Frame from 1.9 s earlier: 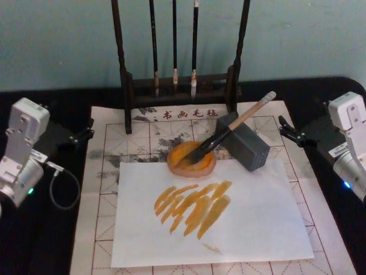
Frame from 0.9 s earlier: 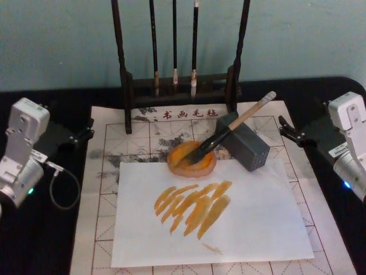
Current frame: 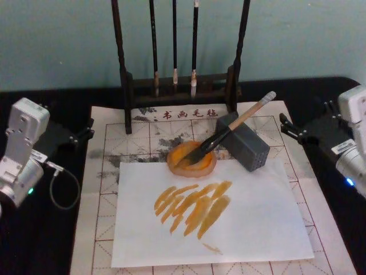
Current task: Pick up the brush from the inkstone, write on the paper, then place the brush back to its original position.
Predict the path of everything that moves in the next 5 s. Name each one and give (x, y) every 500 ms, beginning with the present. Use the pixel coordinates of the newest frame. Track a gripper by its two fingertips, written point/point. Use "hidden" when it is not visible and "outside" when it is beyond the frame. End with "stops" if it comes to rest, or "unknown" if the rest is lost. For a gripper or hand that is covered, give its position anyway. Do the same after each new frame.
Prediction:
robot's right gripper: (283, 115)/(316, 98) (284, 108)/(311, 104) (271, 107)/(288, 115) (263, 101)/(275, 115) (256, 100)/(267, 114) (256, 97)/(265, 111) (255, 97)/(265, 111) (255, 95)/(264, 110) (255, 95)/(264, 110) (255, 95)/(264, 110) (256, 98)/(261, 107)

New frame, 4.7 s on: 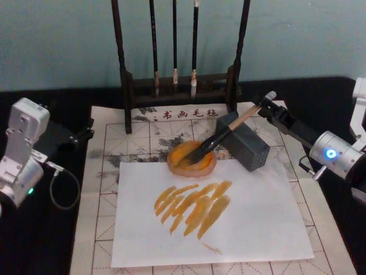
large calligraphy brush with wooden handle: (223, 132) (224, 132) (224, 132) (224, 131) (226, 127) (228, 123) (238, 124) (247, 131) (254, 141) (260, 147) (264, 147)
robot's right gripper: (255, 96)/(263, 109) (257, 100)/(261, 106) (259, 102)/(261, 105) (259, 102)/(261, 105) (262, 96)/(263, 99) (265, 90)/(266, 94) (276, 88)/(277, 91) (285, 92)/(286, 94) (288, 100)/(288, 102) (291, 105)/(292, 106) (294, 105)/(295, 106)

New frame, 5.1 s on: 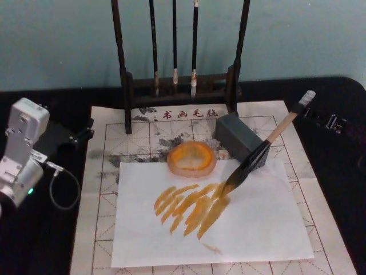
large calligraphy brush with wooden handle: (265, 147) (266, 145) (266, 145) (266, 148) (268, 149) (271, 147) (275, 145) (276, 143) (272, 139) (269, 136) (261, 125)
robot's right gripper: (295, 104)/(296, 105) (297, 101)/(298, 101) (295, 103)/(296, 103) (293, 108)/(295, 106) (295, 108)/(297, 107) (298, 108)/(300, 106) (303, 104)/(305, 103) (304, 103)/(306, 102) (304, 101)/(306, 99) (302, 96)/(304, 95) (300, 83)/(301, 83)

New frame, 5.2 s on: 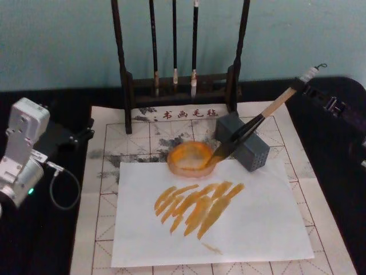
large calligraphy brush with wooden handle: (257, 120) (239, 120) (228, 123) (225, 126) (224, 127) (225, 128) (225, 130) stops
robot's right gripper: (295, 80)/(296, 81) (274, 83)/(275, 84) (262, 86)/(264, 87) (257, 90)/(259, 91) (256, 92)/(258, 93) (258, 94)/(260, 96) (259, 97)/(261, 99) (260, 99)/(262, 101) (260, 99)/(262, 101) (257, 97)/(262, 102) (255, 94)/(264, 104)

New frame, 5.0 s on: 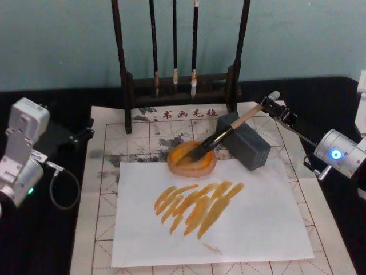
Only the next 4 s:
robot's right gripper: (255, 94)/(264, 104) (256, 93)/(265, 104) (274, 93)/(288, 96) (274, 121)/(293, 109) stops

